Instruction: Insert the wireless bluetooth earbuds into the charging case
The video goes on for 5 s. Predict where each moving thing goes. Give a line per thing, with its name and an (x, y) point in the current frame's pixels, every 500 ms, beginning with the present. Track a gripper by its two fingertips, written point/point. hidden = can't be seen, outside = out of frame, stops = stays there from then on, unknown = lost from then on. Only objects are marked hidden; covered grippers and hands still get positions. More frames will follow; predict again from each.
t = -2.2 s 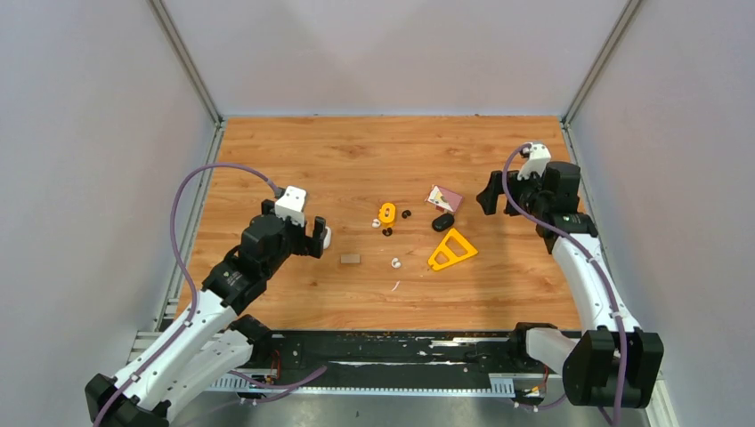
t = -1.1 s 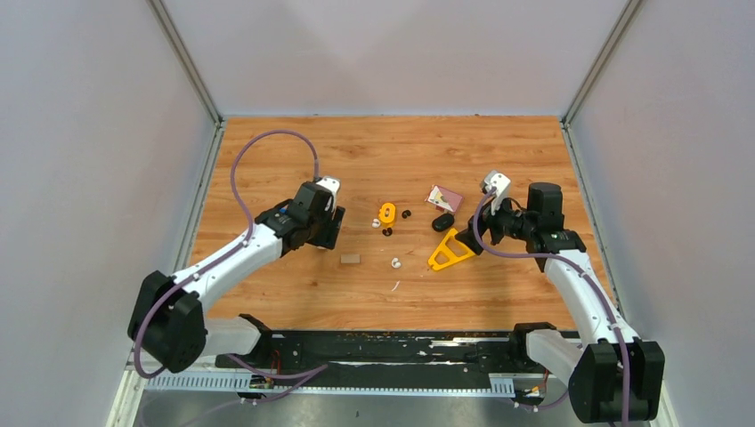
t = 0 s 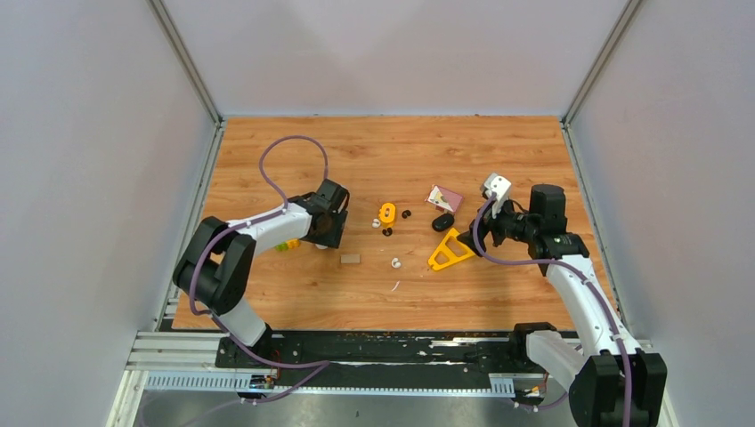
white charging case: (324, 238) (324, 238) hidden hidden hidden hidden hidden (434, 232) stops
robot's left gripper: (314, 240)/(332, 244) (328, 240)/(341, 244) (373, 248)/(382, 261) (388, 248)/(396, 263) (394, 249)/(401, 264) (399, 247)/(407, 262) (394, 240)/(408, 266) (403, 230)/(419, 246) (435, 240)/(438, 248) stops
robot's right gripper: (457, 236)/(476, 211) (455, 236)/(474, 214) (429, 226)/(441, 210) (414, 246)/(422, 235) (409, 250)/(415, 241) (408, 252)/(412, 246) (411, 252)/(413, 248) (439, 237)/(439, 230) (439, 238)/(439, 231) stops

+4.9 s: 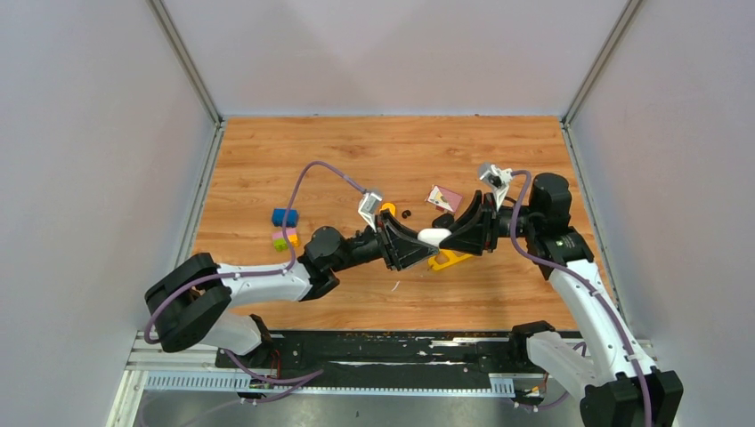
white charging case: (433, 237) (434, 238) (434, 239) (432, 241) (424, 255) (405, 277) (400, 277) (398, 271) stops
robot's left gripper: (436, 242)/(438, 249) (434, 237)/(435, 244) (434, 239)/(435, 247) (434, 243)/(435, 248) (421, 259)/(422, 265) (400, 278)/(402, 287) (401, 273)/(402, 282) stops
robot's right gripper: (439, 243)/(438, 236) (438, 245)/(438, 239) (438, 247)/(438, 241) (438, 246)/(438, 240) (443, 243)/(442, 223) (427, 278)/(424, 263) (413, 280)/(410, 267) (409, 276)/(407, 267) (407, 279)/(404, 267) (404, 272)/(402, 264) (404, 271)/(403, 263)

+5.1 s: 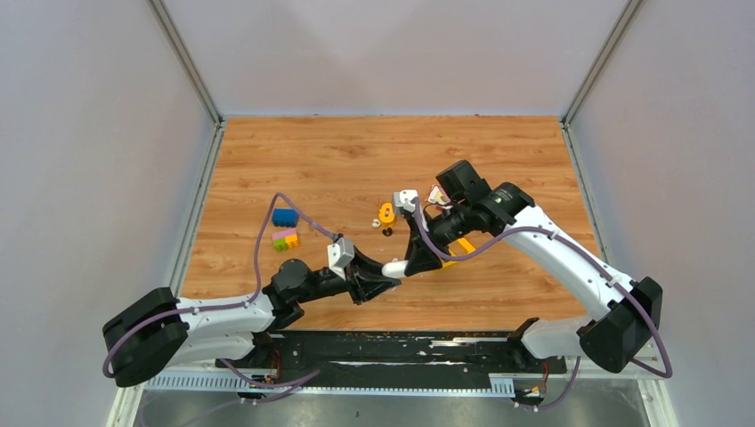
white charging case: (395, 269) (396, 271) (397, 271) (399, 273) (401, 279) (403, 277) (403, 275) (387, 263) (358, 253) (340, 256) (335, 261)
robot's left gripper: (399, 272)/(401, 280) (400, 271)/(402, 280) (400, 271)/(403, 281) (401, 272)/(403, 280) (402, 279)/(404, 287) (404, 276)/(406, 285) (403, 279)/(405, 288) (399, 276)/(402, 285) (352, 252)/(357, 261) (327, 260)/(333, 268) (334, 266)/(339, 275)
robot's right gripper: (405, 272)/(404, 264) (406, 275)/(405, 267) (406, 274)/(405, 266) (407, 281)/(404, 261) (402, 279)/(399, 262) (405, 281)/(402, 264) (402, 270)/(399, 255) (403, 248)/(397, 228) (414, 253)/(416, 244) (398, 258)/(400, 254) (387, 262)/(389, 259)

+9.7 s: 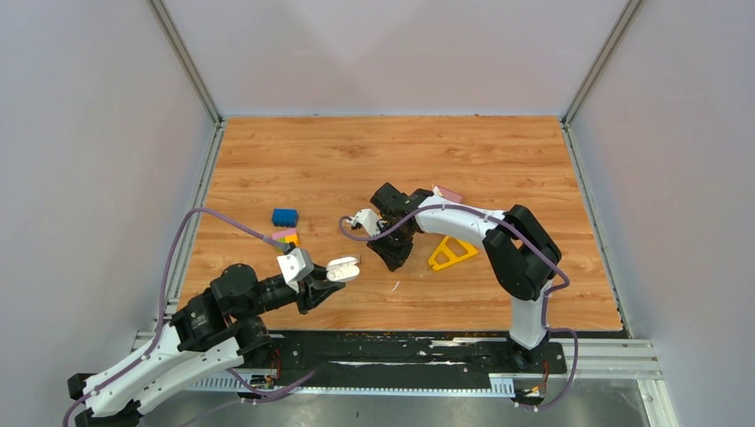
robot's right gripper: (391, 270)/(393, 266) (393, 268)/(394, 264) (396, 263)/(399, 259) (397, 258)/(400, 254) (401, 250)/(401, 242) (402, 248)/(400, 242) (401, 255)/(400, 249) (401, 257)/(399, 251) (402, 262)/(400, 256) stops

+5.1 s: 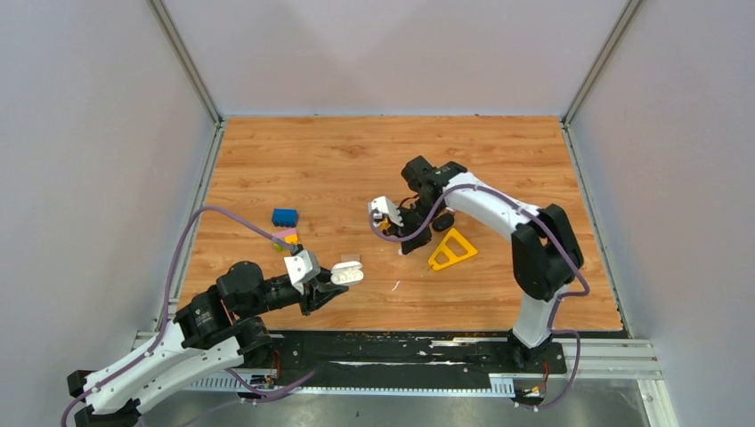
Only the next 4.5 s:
white charging case: (347, 272) (353, 273) (368, 263) (372, 250) (373, 252) (372, 253) (372, 254) (372, 254) (356, 247) (324, 234)
white earbud: (402, 250) (399, 239) (388, 239) (385, 250) (381, 252) (379, 254) (379, 256) (379, 256) (364, 249) (331, 234)
robot's left gripper: (345, 278)/(349, 287) (348, 279)/(352, 288) (365, 262)/(369, 270) (371, 255)/(373, 264) (371, 257)/(373, 266) (370, 259)/(372, 267) (370, 259)/(372, 267) (370, 258)/(372, 267) (353, 251)/(357, 260) (322, 238)/(328, 246)
robot's right gripper: (404, 253)/(403, 251) (404, 240)/(404, 238) (387, 233)/(387, 231) (387, 251)/(387, 249) (380, 254)/(380, 252) (380, 258)/(379, 254) (382, 259)/(381, 253) (417, 221)/(416, 214) (406, 228)/(406, 224) (372, 224)/(373, 223)

